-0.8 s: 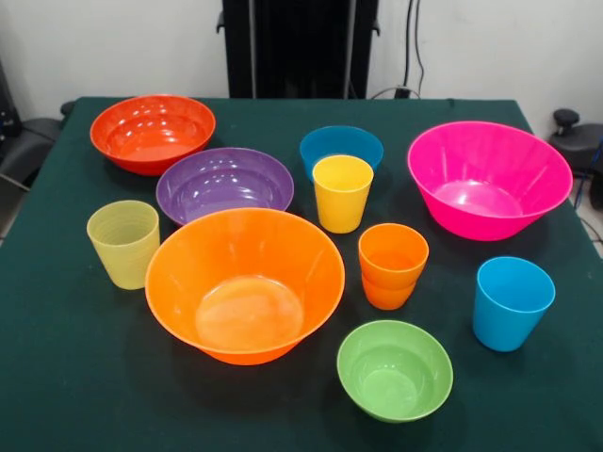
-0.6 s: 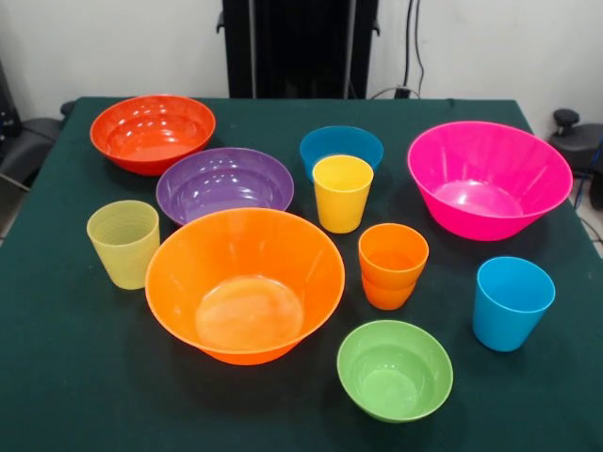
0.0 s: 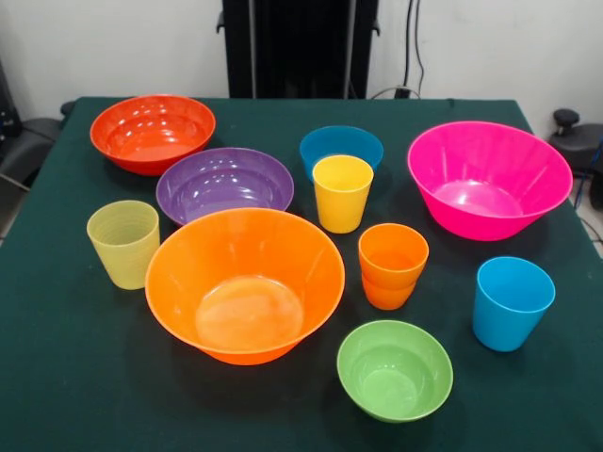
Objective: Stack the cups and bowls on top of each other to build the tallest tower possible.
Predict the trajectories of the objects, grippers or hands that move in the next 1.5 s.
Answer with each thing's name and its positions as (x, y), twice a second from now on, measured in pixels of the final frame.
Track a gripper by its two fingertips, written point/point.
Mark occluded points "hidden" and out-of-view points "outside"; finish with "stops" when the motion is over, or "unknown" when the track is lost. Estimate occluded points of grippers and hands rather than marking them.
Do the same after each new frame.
gripper: outside outside (439, 15)/(403, 12) (430, 50)/(396, 46)

